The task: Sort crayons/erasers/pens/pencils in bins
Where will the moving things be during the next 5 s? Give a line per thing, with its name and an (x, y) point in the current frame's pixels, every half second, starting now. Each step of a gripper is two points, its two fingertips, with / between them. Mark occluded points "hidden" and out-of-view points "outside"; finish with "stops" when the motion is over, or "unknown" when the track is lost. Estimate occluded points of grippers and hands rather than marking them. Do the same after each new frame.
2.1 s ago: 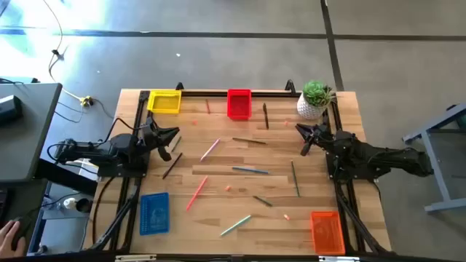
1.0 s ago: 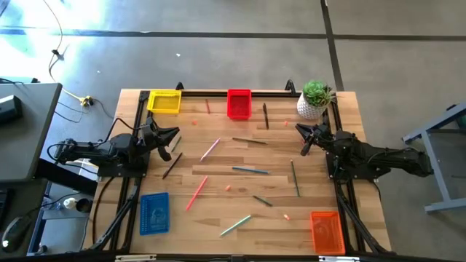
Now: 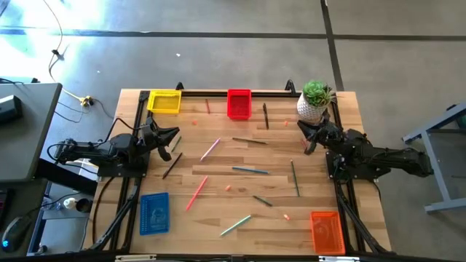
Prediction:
black pen: (266, 116) (266, 116) (266, 116) (266, 116) hidden (266, 116) (266, 116) (266, 116) (267, 116) (269, 113) (257, 105)
robot's right gripper: (296, 124)/(297, 122) (285, 121)/(285, 121) (267, 126)/(267, 126) (264, 123)/(264, 123) (264, 116)/(264, 116) (261, 116)/(261, 116) (271, 114)/(272, 114) (264, 118)/(269, 117) (268, 119)/(271, 118) (271, 116)/(272, 115) (268, 108)/(269, 108)

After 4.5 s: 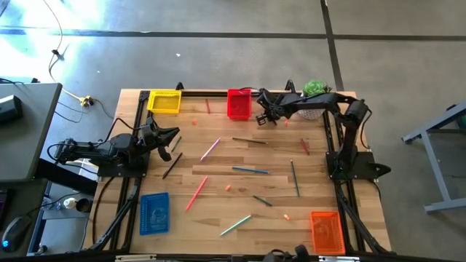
black pen: (269, 113) (257, 105) (245, 98) (236, 93) (235, 98) (238, 106) stops
robot's left gripper: (179, 129)/(180, 130) (179, 129)/(180, 130) (179, 129)/(180, 130) (179, 129)/(180, 130) (179, 129)/(180, 130) (179, 129)/(180, 130) (179, 129)/(180, 130) (179, 129)/(180, 130) (180, 130)/(180, 131) (184, 136)/(184, 136) (188, 144)/(188, 144)
robot's right gripper: (271, 116)/(272, 115) (268, 108)/(269, 108) (243, 96)/(244, 96) (236, 97)/(237, 97) (238, 101)/(239, 101) (238, 103)/(241, 101) (228, 102)/(229, 102) (231, 118)/(231, 118) (247, 121)/(247, 121) (244, 127)/(244, 127) (242, 132)/(242, 132)

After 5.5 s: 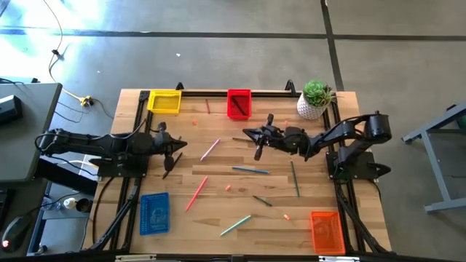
dark green crayon: (175, 144) (175, 144) (175, 144) (175, 144) (175, 144) (175, 144) (176, 143) (179, 137) (182, 131) (186, 122) (185, 111)
robot's left gripper: (187, 144)/(187, 144) (184, 138)/(184, 138) (181, 141)/(182, 142) (177, 152)/(180, 155) (175, 142)/(179, 146) (176, 141)/(179, 144) (177, 141)/(178, 142) (182, 137)/(183, 137) (185, 130)/(185, 130) (190, 120)/(190, 120) (188, 108)/(189, 108)

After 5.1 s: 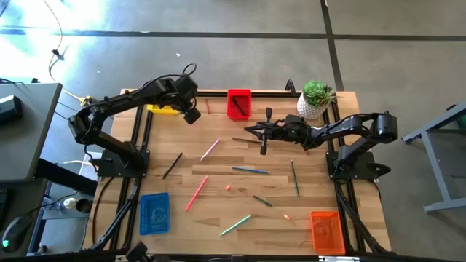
dark green crayon: (185, 108) (181, 106) (178, 103) (174, 100) hidden hidden (174, 100) stops
robot's left gripper: (188, 105)/(188, 105) (179, 92)/(179, 92) (177, 94)/(177, 94) (175, 93)/(177, 94) (185, 90)/(186, 90) (212, 108)/(212, 109) (217, 126)/(217, 126) (217, 127)/(217, 128) (228, 144)/(228, 144) (232, 148)/(232, 149) (227, 152)/(227, 152)
robot's right gripper: (245, 129)/(245, 129) (245, 129)/(245, 129) (245, 128)/(245, 128) (245, 125)/(245, 125) (246, 128)/(246, 128) (254, 131)/(254, 131) (257, 133)/(257, 133) (266, 133)/(266, 133) (273, 134)/(273, 134) (273, 134)/(273, 134) (274, 127)/(274, 127)

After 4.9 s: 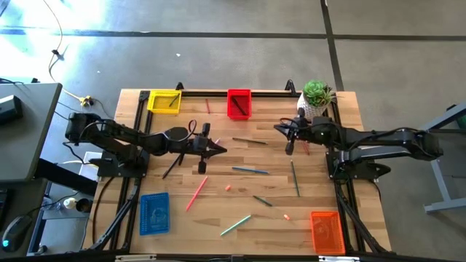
blue pen: (250, 170) (250, 170) (250, 170) (250, 170) (250, 170) (250, 170) (250, 170) (251, 169) (255, 167) (266, 175) (287, 194)
robot's left gripper: (227, 151)/(227, 151) (227, 149)/(227, 149) (226, 138)/(226, 138) (227, 144)/(227, 144) (228, 145)/(228, 145) (226, 150)/(226, 150) (220, 151)/(220, 151) (220, 149)/(220, 149) (220, 147)/(220, 147) (220, 147)/(220, 147) (220, 152)/(220, 152)
robot's right gripper: (274, 126)/(274, 126) (274, 133)/(274, 133) (273, 132)/(273, 132) (266, 134)/(266, 134) (261, 153)/(261, 152) (260, 173)/(261, 167) (262, 174)/(263, 169) (266, 173)/(267, 171) (271, 175)/(271, 174) (277, 183)/(278, 182) (298, 212)/(298, 212)

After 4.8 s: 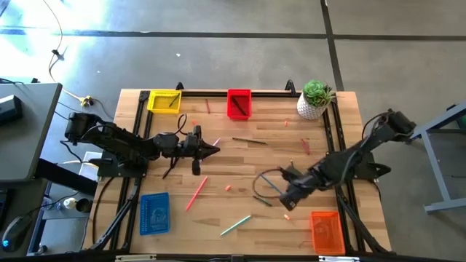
blue pen: (275, 187) (306, 203) (334, 223) (332, 237) (329, 237) stops
robot's left gripper: (220, 150)/(220, 150) (220, 153)/(220, 153) (220, 155)/(220, 155) (220, 158)/(220, 158) (219, 164)/(219, 164) (216, 171)/(216, 172) (211, 184)/(211, 184) (208, 197)/(207, 197) (221, 203)/(221, 203) (232, 191)/(232, 193) (229, 183)/(231, 189)
robot's right gripper: (287, 200)/(288, 199) (317, 226)/(317, 225) (345, 239)/(346, 238) (340, 250)/(341, 250) (338, 247)/(339, 247) (337, 247)/(337, 246) (343, 246)/(347, 243) (314, 233)/(314, 233) (256, 222)/(256, 222) (257, 210)/(257, 210) (265, 212)/(265, 212)

